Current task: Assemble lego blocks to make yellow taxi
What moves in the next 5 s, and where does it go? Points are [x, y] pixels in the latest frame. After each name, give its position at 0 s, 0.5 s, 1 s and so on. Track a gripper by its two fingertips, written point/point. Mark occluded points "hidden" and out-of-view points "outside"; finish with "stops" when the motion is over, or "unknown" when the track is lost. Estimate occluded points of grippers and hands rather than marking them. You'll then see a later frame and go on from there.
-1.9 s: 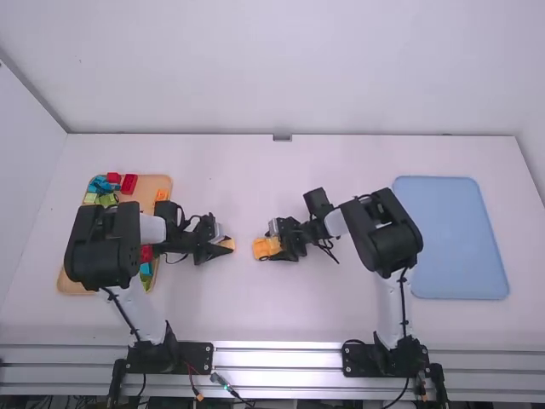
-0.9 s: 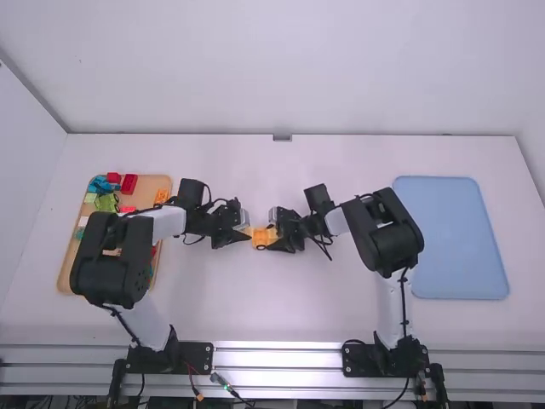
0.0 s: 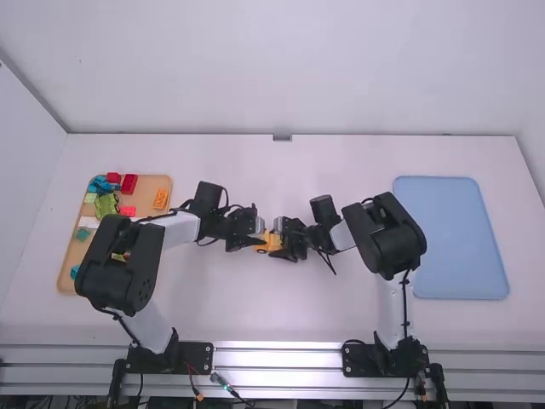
robot's left gripper: [266, 232]/[266, 241] [267, 233]/[267, 243] [268, 236]/[268, 245] [270, 239]/[269, 248] [273, 235]/[272, 256] [274, 234]/[273, 253] [270, 242]/[270, 242] [272, 244]/[272, 244] [270, 244]/[270, 244] [247, 194]/[256, 225] [216, 188]/[238, 202]
robot's right gripper: [270, 253]/[271, 233] [271, 252]/[272, 234] [272, 256]/[271, 237] [272, 257]/[271, 239] [272, 257]/[272, 238] [272, 256]/[272, 238] [272, 256]/[272, 238] [273, 256]/[272, 238] [272, 256]/[272, 238] [272, 260]/[271, 233] [284, 260]/[284, 232]

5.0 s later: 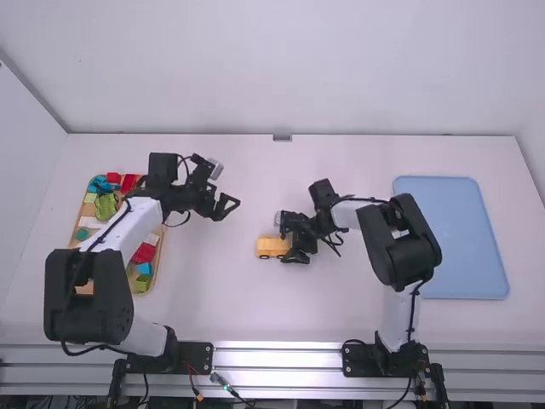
orange lego brick: hidden hidden [161, 199] [161, 199] [161, 199] [161, 199] [161, 199] [161, 199] [161, 199] [174, 185] [188, 171]
robot's left gripper: [216, 188]/[238, 202] [151, 200]/[182, 197] [130, 186]/[157, 187] [141, 195]/[161, 198] [144, 198]/[163, 201] [147, 200]/[165, 203] [150, 197]/[165, 200] [152, 200]/[166, 203] [157, 200]/[166, 202] [158, 201]/[165, 203] [169, 178]/[177, 181]
robot's right gripper: [284, 260]/[284, 232] [307, 246]/[314, 217] [314, 237]/[323, 209] [314, 237]/[322, 208] [314, 237]/[322, 208] [314, 237]/[322, 208] [314, 237]/[322, 208] [314, 238]/[322, 209] [314, 238]/[322, 209] [310, 232]/[319, 203] [291, 217]/[300, 189]

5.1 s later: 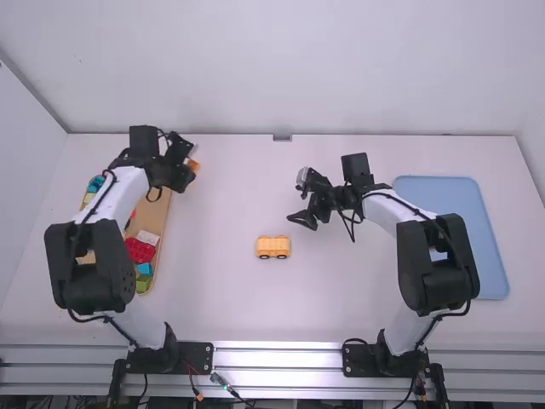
orange lego brick: [191, 168] [235, 187] [279, 206] [278, 202] [278, 198] [278, 197] [278, 197] hidden hidden hidden hidden
robot's left gripper: [185, 173]/[193, 176] [255, 191]/[258, 199] [281, 206]/[282, 216] [281, 202]/[282, 212] [279, 199]/[281, 208] [279, 197]/[281, 207] [279, 198]/[281, 207] [279, 197]/[281, 208] [264, 188]/[277, 215] [220, 177]/[240, 194] [207, 179]/[228, 194]
robot's right gripper: [288, 217]/[296, 188] [284, 220]/[281, 185] [277, 215]/[272, 194] [276, 211]/[272, 196] [276, 206]/[273, 191] [281, 203]/[279, 189] [280, 205]/[277, 193] [279, 203]/[277, 194] [279, 187]/[281, 180] [301, 209]/[306, 203] [321, 241]/[323, 233]

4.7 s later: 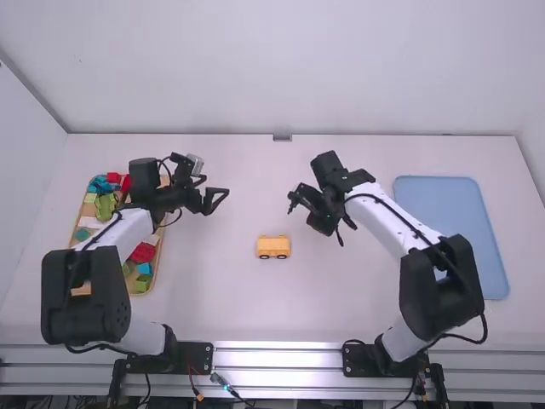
robot's left gripper: [208, 177]/[229, 192] [207, 179]/[228, 194] [207, 180]/[228, 195] [208, 182]/[228, 198] [205, 181]/[227, 197] [214, 188]/[231, 211] [250, 213]/[254, 247] [260, 216]/[261, 251] [261, 217]/[262, 251] [261, 217]/[262, 251] [265, 219]/[265, 253]
robot's right gripper: [315, 225]/[319, 217] [320, 246]/[321, 237] [314, 246]/[315, 238] [313, 250]/[314, 236] [308, 254]/[311, 223] [309, 230]/[313, 196] [311, 249]/[316, 216] [317, 260]/[321, 230] [316, 254]/[317, 231] [316, 249]/[316, 238] [316, 249]/[315, 240]

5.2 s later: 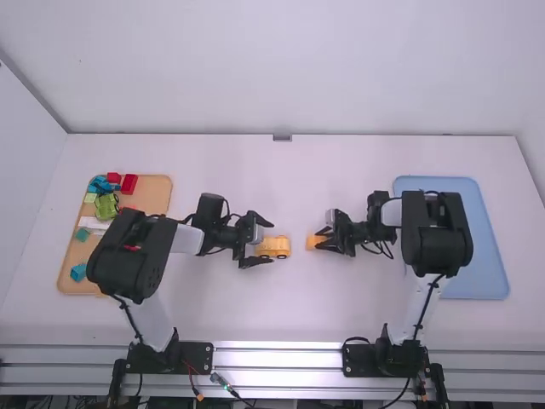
orange lego brick: [317, 242] [311, 237] [305, 234] [295, 233] [287, 237] [281, 238] [279, 240] [278, 242] stops
robot's left gripper: [273, 226]/[273, 260] [274, 230]/[274, 262] [273, 234]/[273, 266] stops
robot's right gripper: [316, 245]/[315, 236] [311, 241]/[310, 232] [307, 238]/[305, 228] [296, 231]/[295, 221] [284, 240]/[284, 231] [280, 242]/[280, 233] [277, 243]/[277, 234] [276, 244]/[276, 235] [274, 247]/[273, 238] [267, 245]/[267, 236] [267, 243]/[267, 234]

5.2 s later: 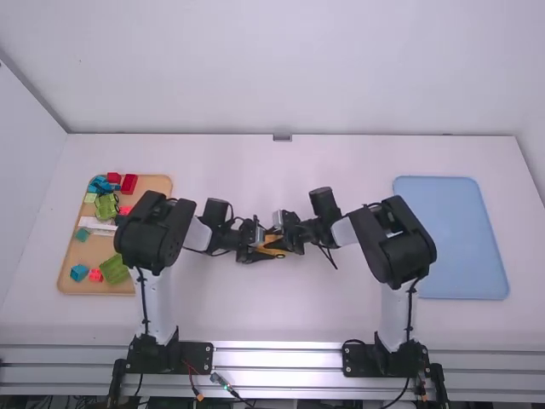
robot's left gripper: [275, 238]/[275, 256] [276, 238]/[275, 257] [276, 238]/[275, 257] [276, 238]/[275, 257] [275, 237]/[274, 256] [275, 237]/[274, 256] [275, 237]/[274, 256] [275, 237]/[275, 256] [276, 238]/[275, 256] [275, 232]/[275, 263] [256, 224]/[259, 257]
robot's right gripper: [265, 245]/[264, 236] [274, 247]/[274, 238] [273, 245]/[273, 236] [270, 247]/[269, 238] [268, 245]/[268, 236] [268, 245]/[268, 236] [269, 246]/[270, 235] [271, 247]/[272, 235] [282, 243]/[282, 224] [293, 255]/[297, 228] [278, 261]/[281, 230]

